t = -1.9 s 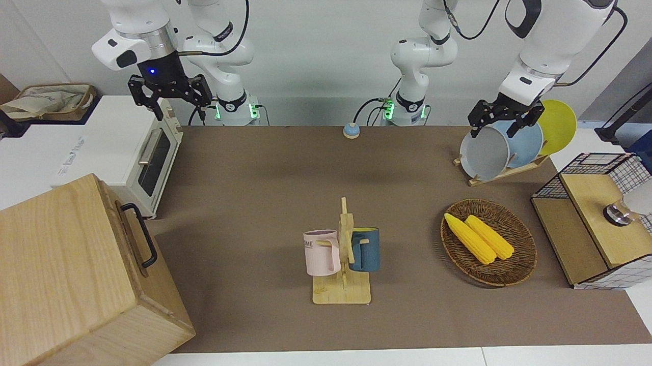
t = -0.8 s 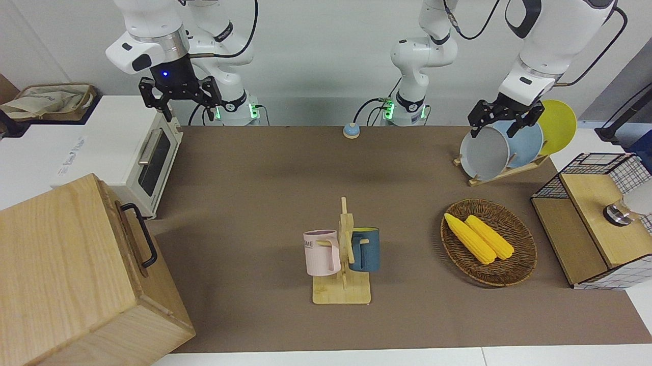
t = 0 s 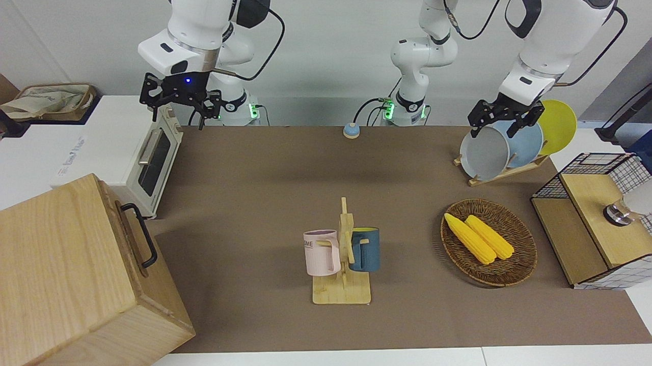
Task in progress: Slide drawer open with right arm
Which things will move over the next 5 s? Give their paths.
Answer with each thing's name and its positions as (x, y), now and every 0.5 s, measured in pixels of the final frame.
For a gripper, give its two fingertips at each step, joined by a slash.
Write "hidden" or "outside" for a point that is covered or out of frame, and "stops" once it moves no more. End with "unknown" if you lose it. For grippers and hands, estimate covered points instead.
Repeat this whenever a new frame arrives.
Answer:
wooden drawer with black handle: (89, 267) (89, 267) (89, 267) (89, 267) (89, 267) (89, 267) (89, 267) (93, 265) (100, 262) (107, 258) (135, 246)
small green packet: hidden hidden hidden hidden hidden hidden hidden hidden hidden (125, 238) (153, 225)
robot's right gripper: (156, 119)/(198, 127) (151, 123)/(191, 136) (149, 144)/(185, 159) (149, 176)/(177, 189) (148, 211)/(170, 223) (145, 232)/(164, 245) (142, 240)/(158, 253) (136, 248)/(142, 253) (138, 248)/(141, 251) (156, 238)/(159, 241) (193, 220)/(195, 224)

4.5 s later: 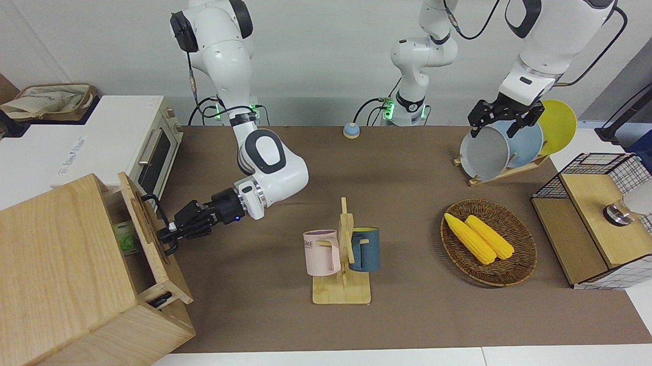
wooden drawer with black handle: (108, 258) (136, 245) (165, 231) (183, 223) stops
small green packet: (125, 238) (155, 224) (186, 210) (206, 201) stops
robot's right gripper: (159, 237)/(161, 240) (195, 219)/(197, 222) (227, 205)/(228, 208) (246, 196)/(247, 200) (252, 194)/(253, 198) (256, 192)/(259, 199) (262, 183)/(266, 201) (265, 182)/(274, 198) (272, 166)/(290, 181) (254, 139)/(285, 151) (220, 113)/(259, 120)

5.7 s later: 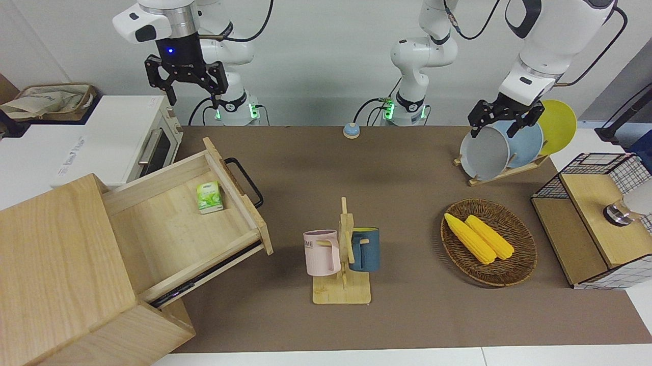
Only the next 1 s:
robot's right gripper: (175, 104)/(214, 108) (168, 108)/(206, 111) (163, 116)/(200, 117)

